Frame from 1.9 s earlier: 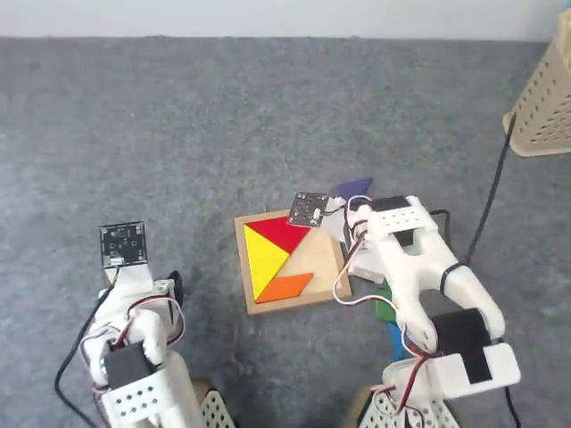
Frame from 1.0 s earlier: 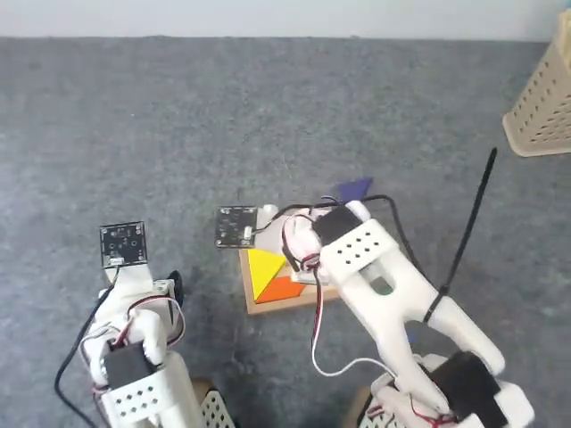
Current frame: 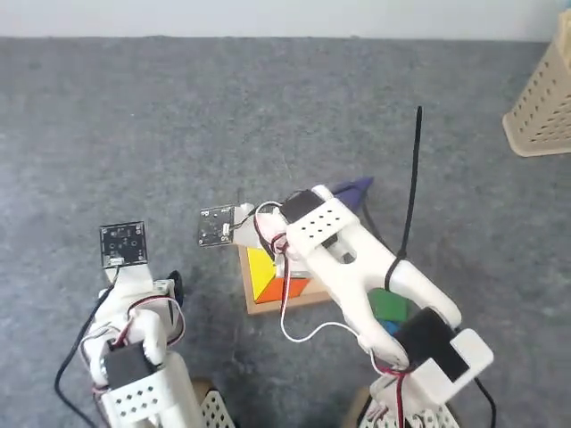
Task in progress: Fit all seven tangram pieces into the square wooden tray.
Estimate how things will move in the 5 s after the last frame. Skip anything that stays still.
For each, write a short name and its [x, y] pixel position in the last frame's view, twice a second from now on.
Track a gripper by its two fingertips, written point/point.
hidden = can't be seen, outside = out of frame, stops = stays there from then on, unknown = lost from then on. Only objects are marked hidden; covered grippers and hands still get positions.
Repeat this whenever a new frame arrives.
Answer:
small tan triangle: hidden hidden [298, 262] [296, 264] hidden hidden [285, 269] stops
green square: [391, 306] [391, 306] [391, 306] [391, 306] [391, 306] [391, 306] [391, 306] hidden hidden hidden [376, 280]
small blue triangle: [399, 337] [399, 337] hidden hidden [399, 337] [399, 337] [399, 337] [401, 341] [403, 342] [403, 336] [396, 315]
right gripper: [295, 272]/[293, 252] [295, 273]/[293, 251] [301, 251]/[310, 231] [307, 270]/[319, 255] [293, 278]/[302, 262] [286, 284]/[295, 267] [352, 289]/[365, 274] [384, 330]/[396, 315] [387, 338]/[399, 324] [385, 328]/[398, 315] [382, 294]/[398, 282]

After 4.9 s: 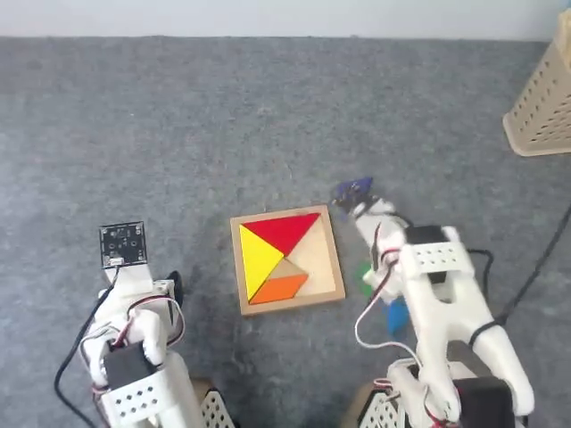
small blue triangle: [397, 315] [394, 314] [395, 317] [397, 321] [398, 320] [393, 270] [397, 246] [401, 244] [401, 244] hidden hidden
right gripper: [382, 296]/[397, 285] [385, 284]/[404, 270] [385, 312]/[409, 298] [386, 317]/[408, 306] [387, 314]/[407, 304] [382, 266]/[401, 258] [386, 241]/[405, 234] [391, 236]/[413, 229] [376, 253]/[401, 240] [358, 279]/[384, 261] [353, 287]/[380, 268]

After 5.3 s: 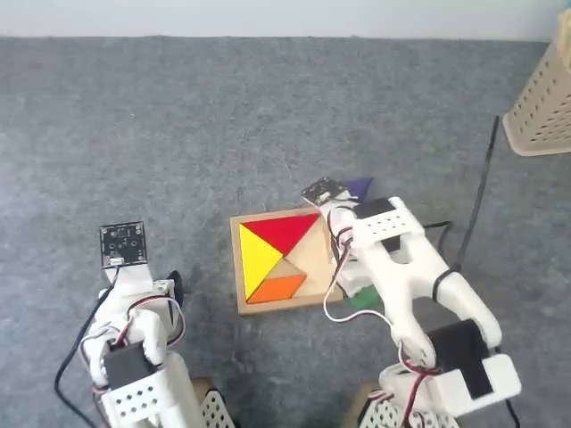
green square: [363, 290] [374, 275] hidden [311, 244] [304, 250] [303, 257] stops
right gripper: [351, 292]/[375, 274] [362, 279]/[387, 262] [335, 258]/[360, 240] [303, 250]/[326, 230] [289, 254]/[312, 235] [287, 261]/[310, 241] [288, 264]/[311, 244] [288, 266]/[312, 245] [296, 263]/[322, 242] [307, 258]/[333, 238] [328, 247]/[355, 230]

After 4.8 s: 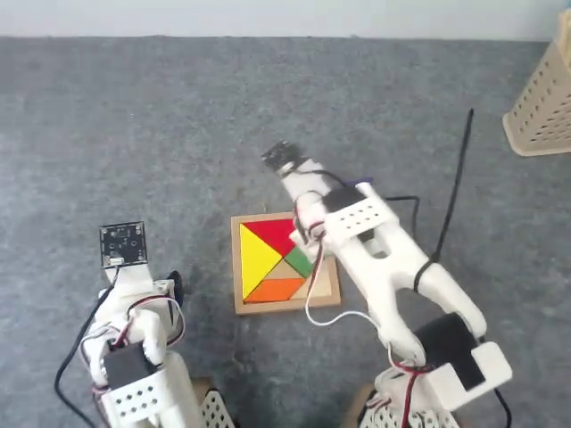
small blue triangle: hidden hidden hidden hidden hidden [401, 247] [401, 248] hidden [326, 228] [324, 231] [323, 234]
right gripper: [310, 257]/[336, 237] [354, 233]/[383, 218] [385, 265]/[415, 255] [385, 260]/[415, 251] [386, 255]/[415, 247] [387, 251]/[413, 245] [387, 247]/[407, 241] [355, 233]/[374, 225] [320, 229]/[338, 219] [314, 233]/[333, 224] [312, 236]/[332, 228]

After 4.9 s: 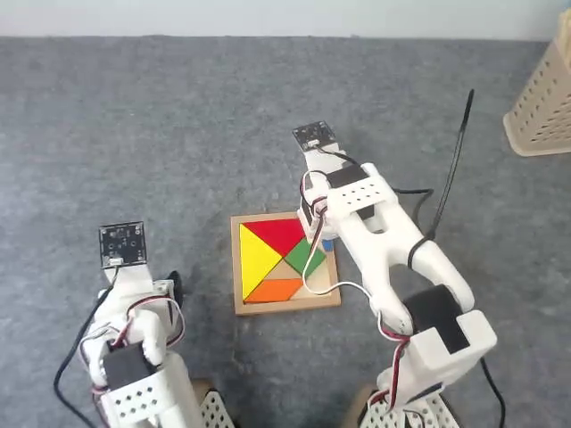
right gripper: [312, 235]/[332, 227] [312, 238]/[332, 231] [313, 238]/[334, 232] [310, 239]/[335, 232] [297, 248]/[321, 239] [318, 217]/[345, 211] [335, 191]/[365, 187] [333, 189]/[364, 184] [333, 187]/[364, 185] [333, 188]/[360, 188] [336, 191]/[363, 191]

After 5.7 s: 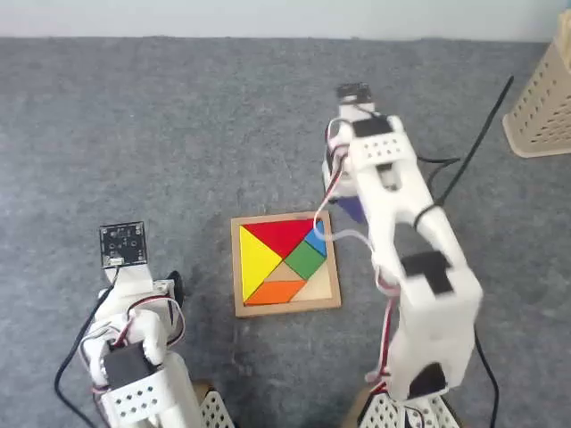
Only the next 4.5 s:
purple triangle: [356, 204] hidden hidden hidden hidden hidden hidden [288, 277] stops
right gripper: [341, 195]/[366, 194] [330, 285]/[336, 262] [325, 299]/[310, 279] [322, 297]/[307, 278] [322, 297]/[306, 277] [314, 295]/[298, 275] [304, 291]/[287, 272] [300, 287]/[281, 270] stops

